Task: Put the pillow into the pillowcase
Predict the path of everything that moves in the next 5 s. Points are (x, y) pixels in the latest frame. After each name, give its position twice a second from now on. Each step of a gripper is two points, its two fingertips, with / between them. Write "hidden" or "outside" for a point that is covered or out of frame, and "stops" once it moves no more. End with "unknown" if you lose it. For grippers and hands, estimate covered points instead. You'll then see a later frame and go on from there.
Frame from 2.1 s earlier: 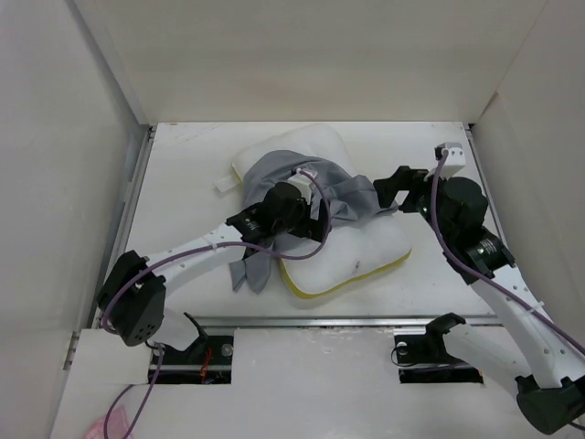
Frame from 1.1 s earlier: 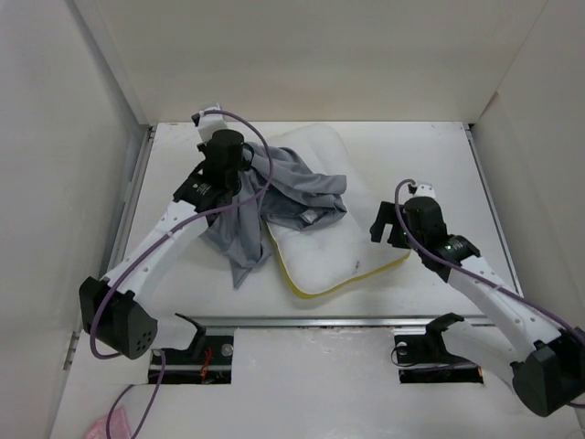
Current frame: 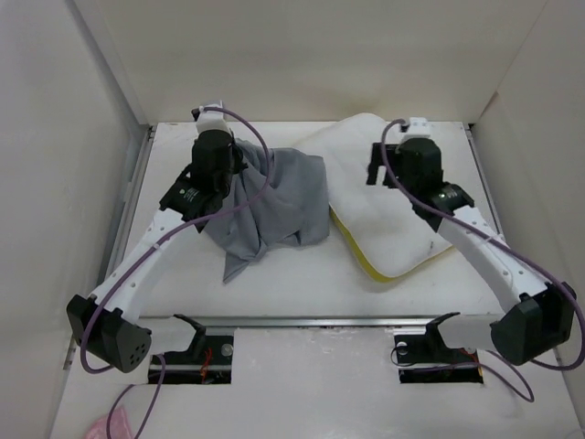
grey pillowcase: (263, 203) (261, 203) (258, 198) (271, 167) (273, 167) (259, 204) (262, 214) (265, 212) (264, 206) (258, 196) (249, 188)
robot's left gripper: (231, 148)/(233, 147) (232, 148)/(234, 148) (224, 150)/(226, 150) (155, 114)/(157, 112) (124, 98)/(127, 97) (212, 138)/(245, 134) (196, 211)/(225, 191) (214, 269)/(240, 249) (228, 249)/(230, 248) (174, 231)/(175, 230) (121, 205)/(140, 183)
robot's right gripper: (370, 167)/(403, 167) (299, 228)/(322, 215) (310, 229)/(310, 229) (420, 114)/(420, 114) (438, 114)/(438, 114) (385, 169)/(412, 170) (300, 202)/(321, 185) (277, 236)/(292, 219) (291, 224)/(291, 224) (339, 112)/(339, 112) (333, 126)/(358, 120)

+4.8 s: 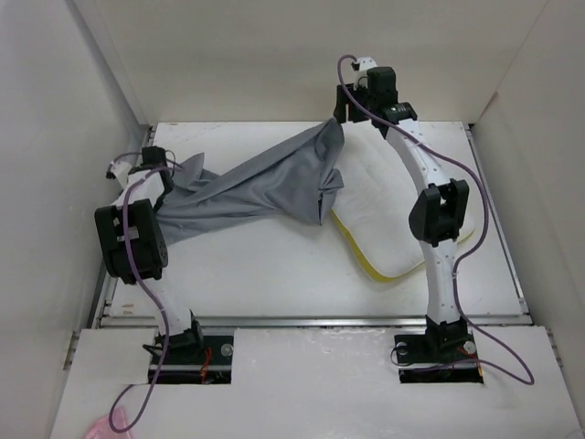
white pillow with yellow edge: (378, 195) (378, 195) (388, 199) (423, 219) (428, 222) stops
grey pillowcase: (251, 188) (242, 187) (240, 186) (230, 191) (227, 192) (222, 191) (218, 189) (233, 178) (241, 191) (245, 197) (245, 197)
robot's left gripper: (140, 219)/(142, 216) (159, 170)/(186, 148) (206, 212)/(233, 197) (169, 211)/(194, 195) (265, 194)/(297, 191) (279, 229)/(289, 228) (264, 217)/(266, 216) (241, 203)/(248, 201) (259, 181)/(294, 179) (226, 210)/(258, 203) (305, 175)/(336, 179)
robot's right gripper: (333, 113)/(354, 109) (361, 170)/(390, 168) (376, 197)/(401, 207) (425, 204)/(451, 221) (346, 163)/(374, 161) (316, 159)/(339, 154) (318, 169)/(318, 169) (331, 111)/(331, 111) (357, 149)/(384, 148) (363, 187)/(392, 186) (391, 182)/(420, 188)

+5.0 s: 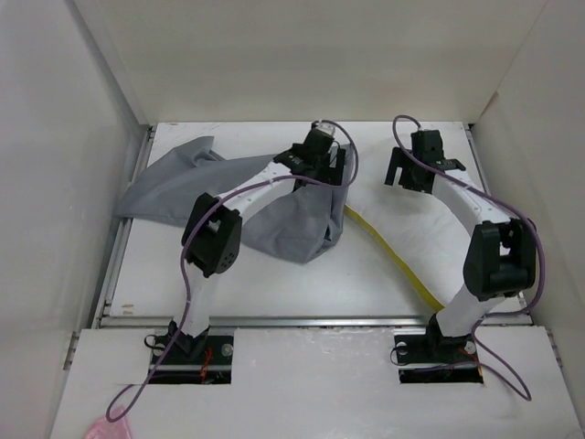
white pillow with yellow edge: (428, 222) (428, 222) (432, 217) (441, 206) (422, 223) (408, 228) (373, 246) (371, 256) (371, 256) (370, 254) (363, 256)
grey pillowcase: (245, 197) (245, 197) (245, 195) (245, 195) (244, 196) (240, 196) (231, 196) (224, 202) (224, 205) stops
robot's left gripper: (305, 175)/(336, 179) (315, 190)/(323, 192) (320, 182)/(322, 182) (319, 168)/(321, 168) (320, 167)/(322, 167) (317, 181)/(319, 181) (323, 174)/(325, 174) (285, 200)/(300, 201) (276, 162)/(309, 163) (288, 186)/(289, 186) (296, 155)/(298, 155)
robot's right gripper: (391, 182)/(420, 188) (387, 183)/(415, 189) (406, 180)/(406, 180) (450, 164)/(450, 164) (406, 198)/(406, 198) (389, 180)/(389, 180) (335, 210)/(335, 210) (321, 216)/(349, 213) (334, 167)/(361, 166) (326, 171)/(326, 171) (324, 184)/(324, 184)

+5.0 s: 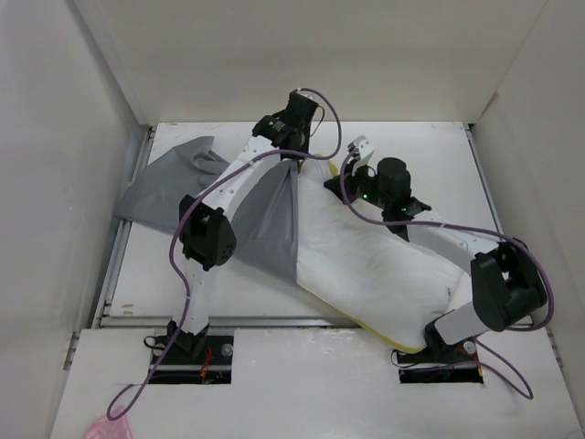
white pillow with yellow edge: (364, 255) (354, 264) (353, 261) (368, 238) (374, 236) (373, 236) (368, 229) (374, 197) (358, 202) (363, 213) (367, 226)
grey pillowcase: (224, 207) (228, 213) (234, 214) (257, 191) (267, 185) (268, 187) (261, 185) (261, 181) (281, 218) (279, 209) (266, 207)
robot's left gripper: (296, 155)/(298, 155) (317, 158)/(319, 159) (309, 181)/(311, 181) (317, 198)/(319, 199) (308, 228)/(335, 234) (320, 187)/(352, 197) (326, 200)/(328, 201) (323, 195)/(325, 196) (358, 207)/(360, 207) (339, 203)/(369, 215) (317, 122)/(357, 129)
robot's right gripper: (324, 184)/(324, 184) (301, 199)/(301, 199) (322, 178)/(322, 178) (341, 156)/(341, 156) (365, 152)/(384, 158) (376, 209)/(402, 215) (363, 213)/(368, 213) (370, 179)/(370, 179) (352, 183)/(352, 183) (365, 187)/(365, 187) (361, 202)/(361, 202)

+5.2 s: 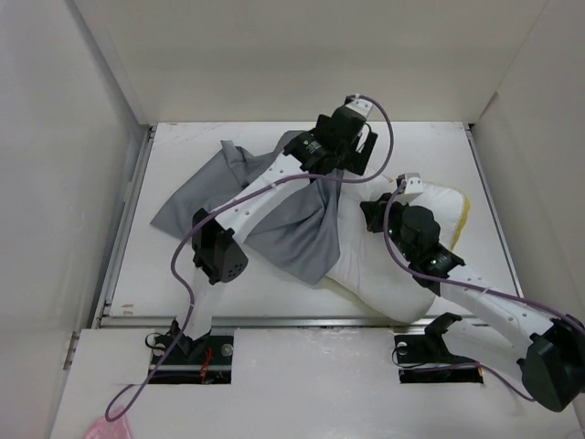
white pillow with yellow edge: (369, 232) (369, 235) (364, 234) (358, 218) (340, 214) (340, 214) (338, 209) (324, 198) (308, 198) (299, 208) (293, 212)
grey pillowcase: (259, 207) (257, 209) (257, 209) (276, 190) (281, 188) (281, 187) (278, 182) (274, 177) (262, 184) (250, 196) (252, 200)
robot's left gripper: (326, 148)/(357, 161) (319, 147)/(340, 157) (347, 157)/(349, 158) (386, 175)/(387, 176) (340, 161)/(374, 179) (258, 251)/(292, 250) (256, 256)/(287, 251) (291, 233)/(293, 233) (328, 247)/(330, 248) (294, 236)/(329, 245) (259, 219)/(291, 214)
robot's right gripper: (361, 202)/(361, 202) (358, 205)/(358, 205) (355, 206)/(355, 206) (348, 189)/(348, 189) (343, 195)/(370, 191) (323, 252)/(349, 236) (332, 238)/(339, 234) (319, 221)/(319, 221) (306, 181)/(306, 181) (307, 168)/(335, 168) (325, 188)/(348, 189)

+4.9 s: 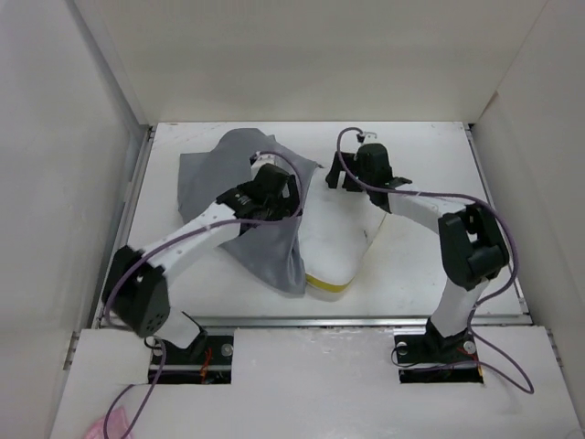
white pillow with yellow edge: (297, 210) (272, 221) (233, 225) (231, 225) (233, 220) (254, 197) (254, 195) (263, 185) (286, 180) stops
grey pillowcase: (252, 203) (251, 185) (241, 181) (240, 180) (243, 175) (258, 163) (256, 162) (264, 159) (288, 169) stops
robot's left gripper: (263, 213)/(296, 208) (274, 185)/(306, 182) (255, 214)/(291, 212) (231, 291)/(265, 280) (249, 277)/(253, 277) (286, 227)/(291, 227) (284, 226)/(289, 226) (289, 202)/(293, 202) (306, 202)/(339, 202) (260, 237)/(297, 233) (233, 228)/(239, 225)
robot's right gripper: (326, 178)/(351, 180) (301, 239)/(319, 230) (347, 206)/(370, 202) (311, 236)/(332, 226) (305, 232)/(323, 223) (308, 212)/(324, 206) (297, 191)/(305, 189) (323, 211)/(323, 211) (344, 243)/(345, 243) (338, 248)/(360, 240) (294, 243)/(317, 229)

